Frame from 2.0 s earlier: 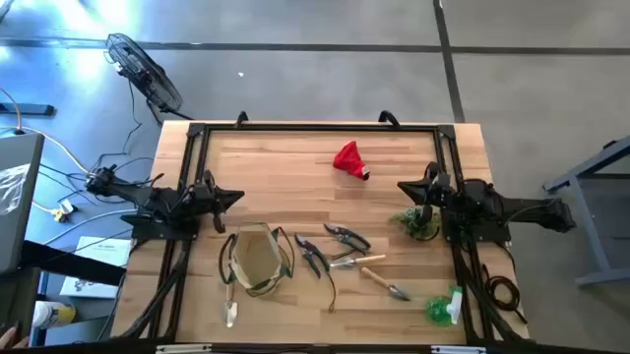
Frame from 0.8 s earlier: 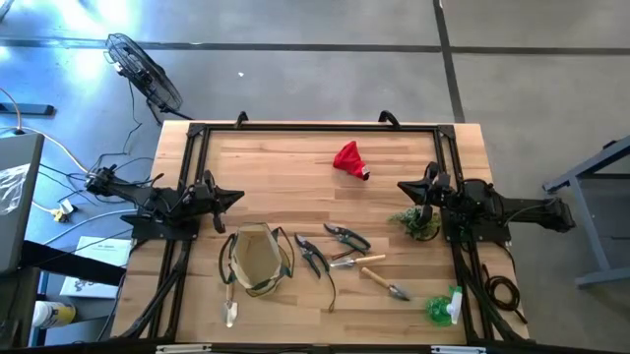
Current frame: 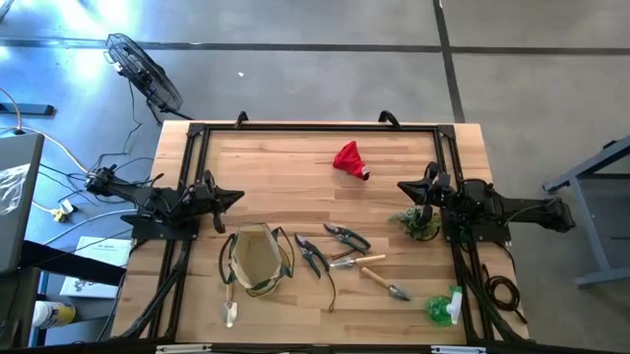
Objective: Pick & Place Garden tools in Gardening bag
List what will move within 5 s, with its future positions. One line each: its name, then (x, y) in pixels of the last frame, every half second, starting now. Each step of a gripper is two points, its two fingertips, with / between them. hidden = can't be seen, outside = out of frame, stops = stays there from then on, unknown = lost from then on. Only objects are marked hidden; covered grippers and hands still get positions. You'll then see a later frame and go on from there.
robot's left gripper: (244, 193)/(244, 193) (244, 193)/(244, 193) (240, 183)/(240, 183) (205, 156)/(205, 156) (203, 157)/(203, 158) (199, 151)/(206, 163) (200, 151)/(208, 164) (208, 154)/(214, 167) (223, 167)/(224, 179) (223, 167)/(224, 179) (228, 171)/(230, 184)
robot's right gripper: (397, 184)/(397, 184) (397, 184)/(397, 184) (407, 177)/(407, 177) (419, 173)/(420, 168) (411, 170)/(413, 156) (382, 169)/(385, 152) (372, 203)/(372, 185) (367, 232)/(368, 222) (394, 264)/(408, 263) (432, 288)/(451, 290) (436, 310)/(455, 311)

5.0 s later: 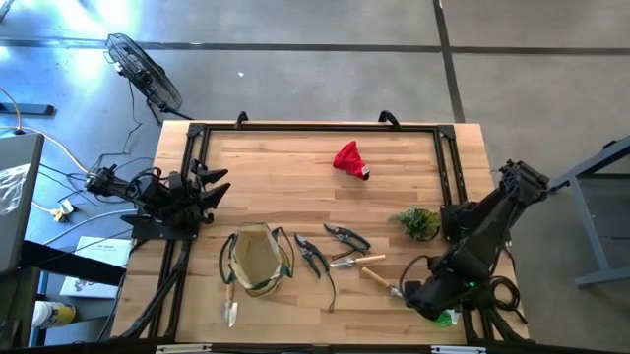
green spray bottle: (443, 309) (443, 309) (443, 309) (443, 309) (443, 309) (443, 309) (443, 309) (432, 318) hidden hidden (314, 272)
robot's left gripper: (228, 171)/(230, 184) (229, 172)/(231, 185) (231, 175)/(232, 187) (231, 176)/(232, 189) (231, 176)/(232, 189) (231, 176)/(232, 189) (231, 177)/(232, 190) (235, 200)/(231, 214) (251, 215)/(247, 229) (259, 236)/(252, 249) (282, 256)/(273, 270)
robot's right gripper: (436, 310)/(455, 311) (446, 306)/(466, 307) (442, 304)/(461, 305) (448, 302)/(467, 303) (447, 301)/(465, 301) (448, 304)/(460, 305) (450, 305)/(456, 305) (432, 298)/(437, 297) (397, 282)/(400, 281) (364, 276)/(366, 275) (323, 264)/(324, 262)

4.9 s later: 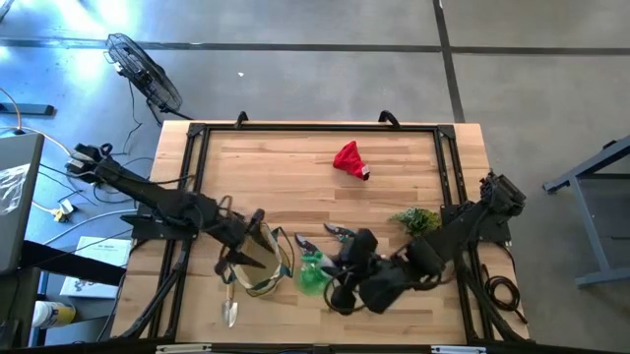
green spray bottle: (315, 272) (312, 269) (308, 265) (305, 263) (302, 264) (298, 267) (292, 265) (270, 253) (246, 246) (242, 238) (252, 234)
robot's left gripper: (276, 254)/(267, 268) (297, 263)/(289, 277) (306, 251)/(300, 266) (315, 255)/(310, 270) (318, 261)/(313, 272) (316, 263)/(312, 274) (314, 260)/(309, 271) (289, 244)/(286, 257) (254, 234)/(257, 247) (248, 222)/(253, 231) (259, 217)/(265, 223)
robot's right gripper: (324, 267)/(325, 264) (319, 262)/(320, 259) (317, 261)/(318, 258) (310, 254)/(311, 251) (309, 256)/(310, 252) (307, 273)/(308, 266) (310, 279)/(311, 271) (326, 318)/(325, 310) (331, 323)/(329, 315) (347, 348)/(343, 342) outside

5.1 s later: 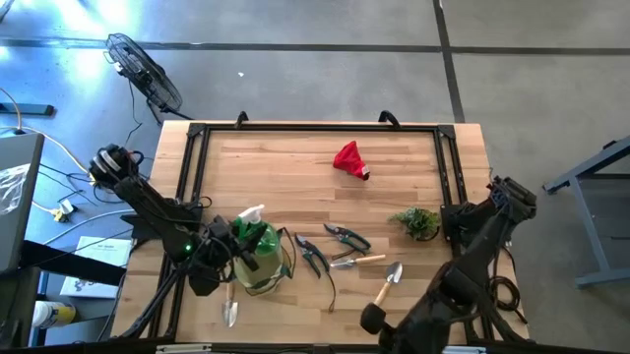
green spray bottle: (255, 233) (252, 242) (250, 245) (255, 242) (255, 241) (250, 237) (253, 240) (260, 243) (263, 246) stops
robot's left gripper: (260, 218)/(266, 224) (258, 224)/(263, 233) (254, 229)/(259, 238) (261, 226)/(268, 234) (260, 225)/(266, 233) (258, 223)/(264, 231) (256, 220)/(268, 236) (255, 218)/(268, 235) (257, 218)/(273, 238) (258, 218)/(275, 240) (269, 230)/(281, 255)
robot's right gripper: outside outside outside outside outside outside/(369, 352) outside/(368, 351) outside/(368, 351) (369, 346)/(363, 340) (358, 234)/(358, 228) (361, 229)/(362, 223)

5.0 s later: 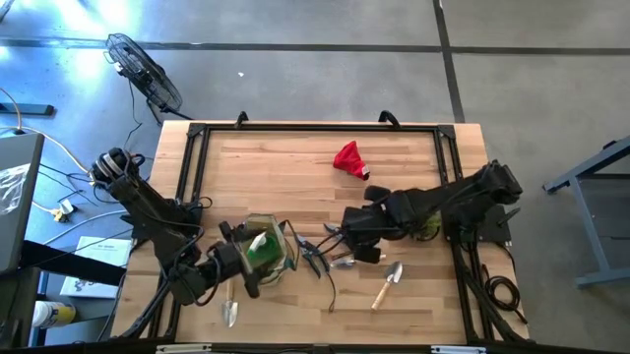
robot's left gripper: (269, 230)/(281, 255) (275, 241)/(283, 268) (275, 241)/(283, 267) (258, 215)/(268, 238) (249, 205)/(264, 227) (251, 207)/(265, 230) (250, 206)/(265, 228) (254, 211)/(267, 234) stops
robot's right gripper: (361, 229)/(362, 223) (364, 247)/(363, 242) (362, 251)/(361, 247) (352, 225)/(352, 220) (351, 230)/(353, 225) (360, 237)/(361, 232) (356, 242)/(357, 238) (355, 240)/(356, 235) (360, 239)/(361, 235) (360, 236)/(361, 234) (359, 231)/(360, 229)

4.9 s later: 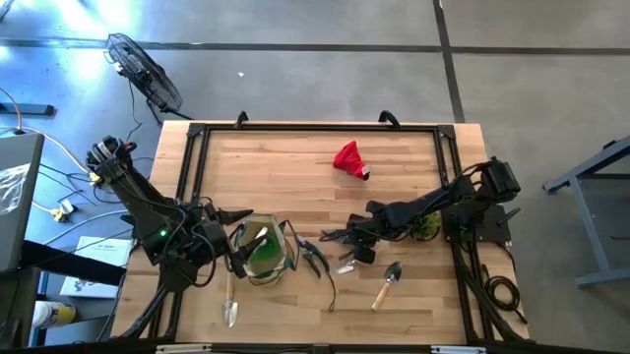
dark-handled pruning shears: (346, 237) (345, 222) (350, 203) (346, 199) (339, 205) (335, 215) (340, 248) (351, 285) stops
robot's left gripper: (254, 211)/(266, 234) (255, 212)/(267, 236) (269, 209)/(283, 231) (280, 204)/(294, 224) (296, 199)/(307, 221) (304, 209)/(308, 238) (310, 205)/(311, 234) (317, 240)/(308, 268) (335, 253)/(325, 285) (343, 269)/(330, 301) (345, 280)/(330, 309)
robot's right gripper: (360, 232)/(360, 230) (356, 221)/(357, 219) (364, 192)/(365, 189) (357, 193)/(358, 191) (346, 202)/(348, 200) (346, 208)/(347, 206) (338, 245)/(338, 242) (356, 286)/(353, 284) (352, 282)/(350, 279) (349, 278)/(347, 276) (347, 276)/(345, 273)

